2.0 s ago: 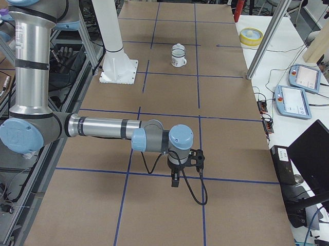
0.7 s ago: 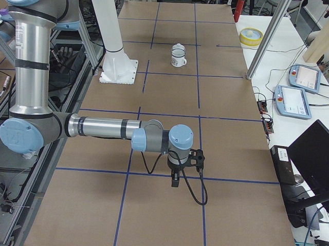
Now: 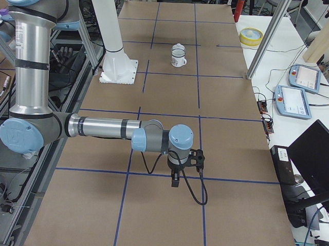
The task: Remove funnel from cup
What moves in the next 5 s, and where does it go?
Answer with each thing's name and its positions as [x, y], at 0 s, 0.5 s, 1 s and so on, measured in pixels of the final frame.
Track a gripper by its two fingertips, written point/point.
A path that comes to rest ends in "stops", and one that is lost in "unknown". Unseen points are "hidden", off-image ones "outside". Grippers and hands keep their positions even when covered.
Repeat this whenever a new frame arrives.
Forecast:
clear glass funnel: [178, 54] [178, 54] [178, 54] [178, 54] [178, 54] [178, 54] [178, 54] [177, 52] [177, 48] [176, 44] [184, 34]
robot's left gripper: outside/[181, 0] outside outside [192, 15]/[191, 20] [186, 31]/[185, 37] [180, 41]/[180, 48] [177, 53]/[177, 59] [176, 57]/[176, 60] [177, 57]/[177, 58] [175, 52]/[175, 52] [182, 36]/[182, 36]

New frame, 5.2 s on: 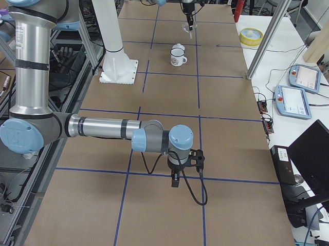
clear glass funnel: [189, 28] [203, 35] [212, 42] [211, 48] [210, 51] stops
robot's left gripper: [191, 32]/[191, 32] [209, 33]/[210, 33] [217, 42]/[217, 42] [215, 47]/[215, 47] [213, 49]/[214, 49] [209, 49]/[215, 47] [206, 46]/[212, 45] [195, 39]/[200, 41] [188, 39]/[190, 43] [184, 40]/[185, 45] [182, 42]/[182, 47]

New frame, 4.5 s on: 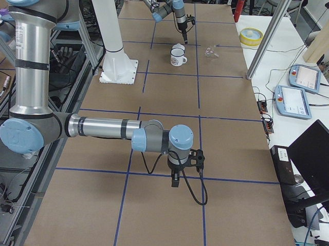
white lid with knob: [178, 48] [178, 48] [178, 48] [178, 48] [178, 48] [178, 48] [178, 48] [178, 48] [177, 42] [177, 36] [177, 38]
robot's left gripper: [184, 40]/[185, 45] [182, 42]/[183, 47] [180, 44]/[180, 49] [180, 46]/[180, 49] [179, 46]/[179, 49] [179, 46]/[179, 49] [178, 46]/[179, 49] [178, 46]/[178, 48] [177, 44]/[178, 46] [176, 34]/[177, 37] [176, 32]/[177, 35]

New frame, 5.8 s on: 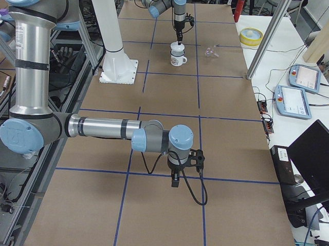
robot's left gripper: [178, 44]/[178, 47] [179, 46]/[179, 49] [178, 47]/[179, 49] [178, 47]/[179, 50] [178, 47]/[179, 50] [178, 46]/[179, 51] [178, 43]/[180, 49] [184, 32]/[185, 38] [194, 12]/[194, 18] outside/[194, 3] outside/[184, 2]

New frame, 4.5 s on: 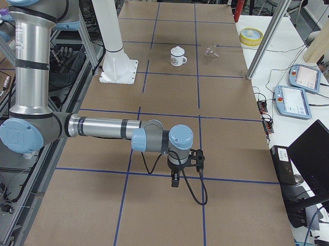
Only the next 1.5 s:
robot's left gripper: outside/[195, 3] outside/[184, 1] outside/[182, 2] outside

